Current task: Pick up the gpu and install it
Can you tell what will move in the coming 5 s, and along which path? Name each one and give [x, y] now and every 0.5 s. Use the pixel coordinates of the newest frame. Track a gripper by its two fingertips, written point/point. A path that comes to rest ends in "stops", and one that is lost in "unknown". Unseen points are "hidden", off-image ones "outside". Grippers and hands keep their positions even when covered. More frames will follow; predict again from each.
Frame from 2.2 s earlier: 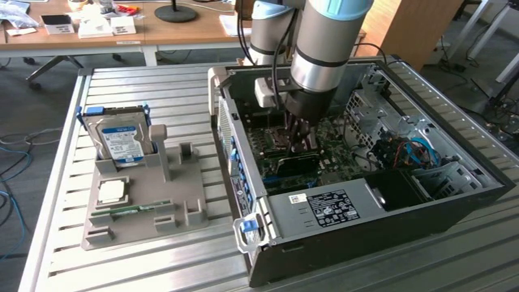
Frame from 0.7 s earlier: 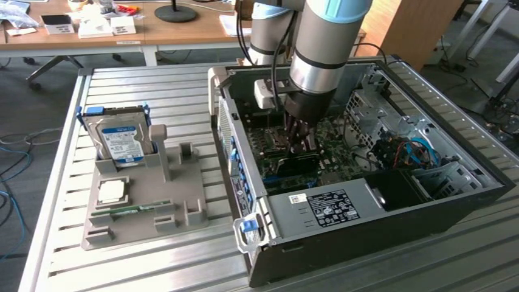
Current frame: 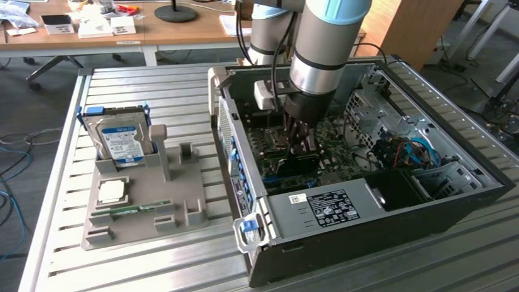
gripper: [291, 157]/[291, 158] [291, 157]/[291, 158] [291, 158]/[291, 158] [291, 158]/[291, 158] [291, 158]/[291, 159] [290, 159]/[290, 159] [290, 159]/[290, 159] [290, 158]/[290, 159] [291, 156]/[291, 156] [292, 152]/[292, 152] [293, 147]/[293, 147]

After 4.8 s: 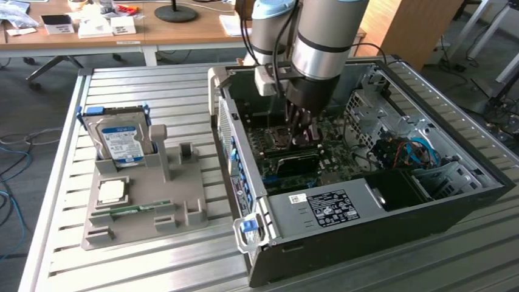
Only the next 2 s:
gripper: [293, 149]/[293, 149] [294, 144]/[294, 144] [295, 139]/[295, 140] [297, 135]/[297, 135] [298, 131]/[298, 131]

